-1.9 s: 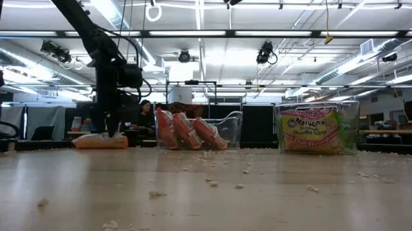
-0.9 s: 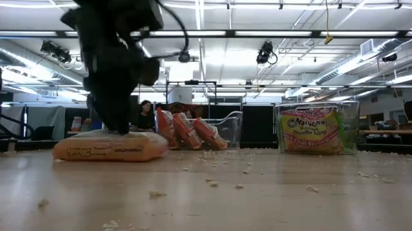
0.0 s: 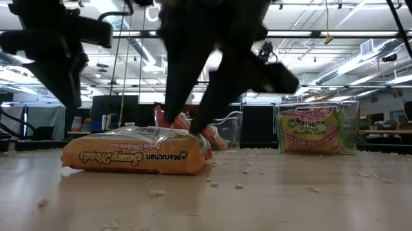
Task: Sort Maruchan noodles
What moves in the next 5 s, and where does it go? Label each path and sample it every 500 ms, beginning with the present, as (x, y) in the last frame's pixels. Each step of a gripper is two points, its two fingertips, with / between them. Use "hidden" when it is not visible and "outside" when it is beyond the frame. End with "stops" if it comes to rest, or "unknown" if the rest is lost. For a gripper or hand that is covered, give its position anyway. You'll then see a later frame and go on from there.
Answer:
orange-red noodle packet: (136, 151) (150, 151) (150, 151) (193, 150) (257, 149) (260, 148) (263, 147) (263, 150) (263, 150) (253, 149) (200, 82)
robot's left gripper: (79, 105)/(76, 107) (51, 84)/(46, 82) (61, 27)/(59, 14) (66, 31)/(66, 22) (77, 30)/(78, 22) (74, 33)/(77, 26) (82, 25)/(86, 16) (74, 35)/(78, 27) (73, 31)/(76, 23) (81, 26)/(85, 18) (88, 22)/(93, 14)
robot's right gripper: (168, 115)/(192, 126) (261, 116)/(272, 113) (189, 73)/(202, 80) (190, 141)/(206, 145) (235, 116)/(241, 115) (212, 125)/(234, 125) (220, 149)/(242, 148) (193, 105)/(210, 105) (241, 134)/(244, 120) (240, 161)/(242, 153) (191, 55)/(191, 55)

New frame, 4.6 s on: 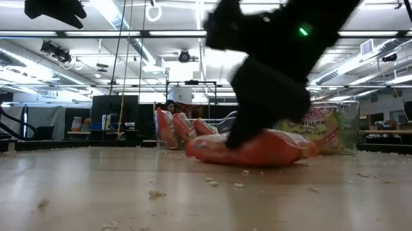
orange-red noodle packet: (251, 148) (187, 65) (206, 87) (219, 114) (223, 121) (227, 128) stops
robot's left gripper: (81, 26)/(86, 18) (89, 24)/(95, 16) (123, 25)/(129, 14) (155, 39)/(158, 30) (165, 47)/(166, 37) (164, 29)/(164, 17) (158, 1)/outside outside outside (139, 1)/outside outside
robot's right gripper: (230, 149)/(231, 146) (193, 45)/(193, 45) (209, 68)/(209, 68) (215, 97)/(215, 97) (229, 116)/(231, 116) (200, 81)/(207, 84) (194, 111)/(202, 112) (200, 124)/(205, 124) (201, 115)/(201, 115) (192, 111)/(199, 112) (198, 125)/(203, 125)

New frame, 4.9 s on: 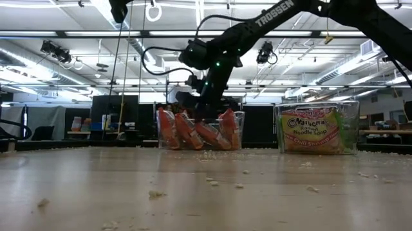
orange-red noodle packet: (212, 135) (207, 128) (210, 130) stops
clear bin with yellow-green noodle packets: (317, 127) (317, 127) (317, 127) (317, 127) (317, 127) (335, 130) (336, 130) stops
robot's left gripper: outside outside (143, 6)/outside (131, 20)/(130, 7) (141, 14)/(141, 1) (141, 13)/outside (138, 15)/(138, 1) (144, 30)/(145, 21) (152, 16)/(152, 5) (145, 19)/(144, 4) (143, 15)/outside
robot's right gripper: (195, 124)/(203, 124) (200, 108)/(200, 108) (212, 114)/(217, 115) (242, 75)/(250, 77) (250, 100)/(264, 107) (310, 117)/(324, 114) (269, 115)/(283, 117) (313, 123)/(327, 118) (357, 111)/(370, 109) outside (394, 101)/(408, 101)

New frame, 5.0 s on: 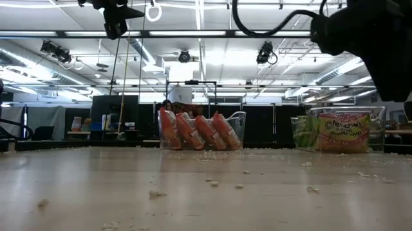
robot's left gripper: (143, 15)/outside (130, 15)/outside outside outside outside outside (136, 31)/(135, 29) (122, 33)/(120, 31) (114, 39)/(112, 37) (114, 52)/(112, 50) (114, 52)/(112, 50)
robot's right gripper: (394, 101)/(408, 101) outside (297, 25)/(301, 49) (197, 9)/(198, 16) outside outside (297, 36)/(295, 39) (320, 51)/(318, 54) (319, 61)/(317, 64) stops

